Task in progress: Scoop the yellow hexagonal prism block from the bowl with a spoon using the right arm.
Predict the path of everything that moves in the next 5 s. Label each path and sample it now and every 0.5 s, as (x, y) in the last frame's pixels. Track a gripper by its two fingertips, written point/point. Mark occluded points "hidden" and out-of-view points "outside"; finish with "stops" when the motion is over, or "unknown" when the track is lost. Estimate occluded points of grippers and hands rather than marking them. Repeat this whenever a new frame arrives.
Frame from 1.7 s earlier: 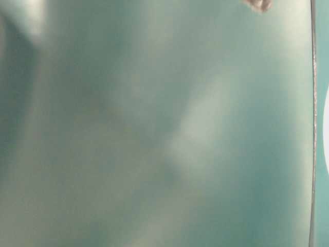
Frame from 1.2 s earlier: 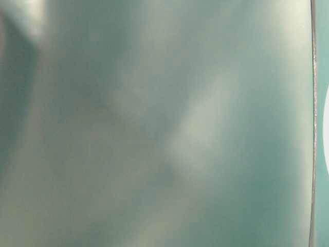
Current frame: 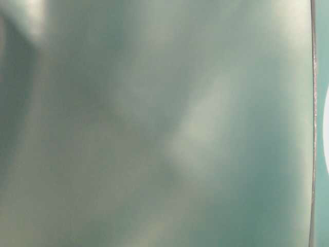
red plastic spoon: hidden hidden hidden hidden hidden hidden (311, 33) (293, 57) (312, 62) (321, 58) hidden
robot's right gripper: outside outside outside outside outside outside outside/(270, 6) (262, 45)/(264, 48) (293, 57)/(292, 58) (323, 62)/(319, 64) outside

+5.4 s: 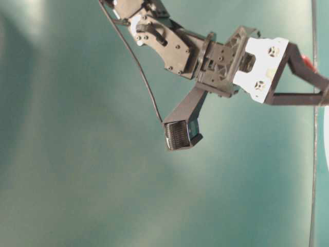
red plastic spoon: (312, 66) (308, 81) (284, 120) (257, 107) (258, 50) hidden hidden hidden hidden hidden hidden
robot's right gripper: outside outside/(326, 118) (282, 127)/(282, 122) (217, 83)/(227, 80) outside outside outside outside outside outside outside

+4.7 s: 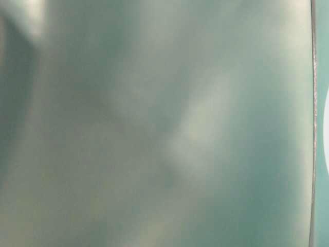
robot's right gripper: outside outside outside outside outside outside outside outside outside/(266, 4) (283, 28)/(287, 35) (294, 43)/(295, 48)

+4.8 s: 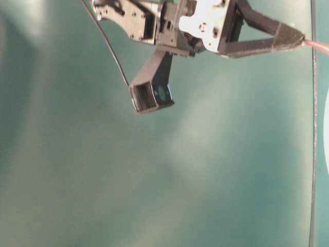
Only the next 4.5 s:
red plastic spoon: (318, 46) (322, 51) (323, 56) (310, 58) (302, 71) (303, 81) (295, 85) (268, 95) (240, 105) (225, 111)
robot's right gripper: (295, 37)/(296, 42) (294, 53)/(294, 57) (322, 54)/(319, 59) outside (328, 114)/(323, 112) (323, 125)/(318, 122) (328, 119)/(321, 116) (321, 109)/(313, 107) (258, 92)/(257, 91) (179, 60)/(186, 65)

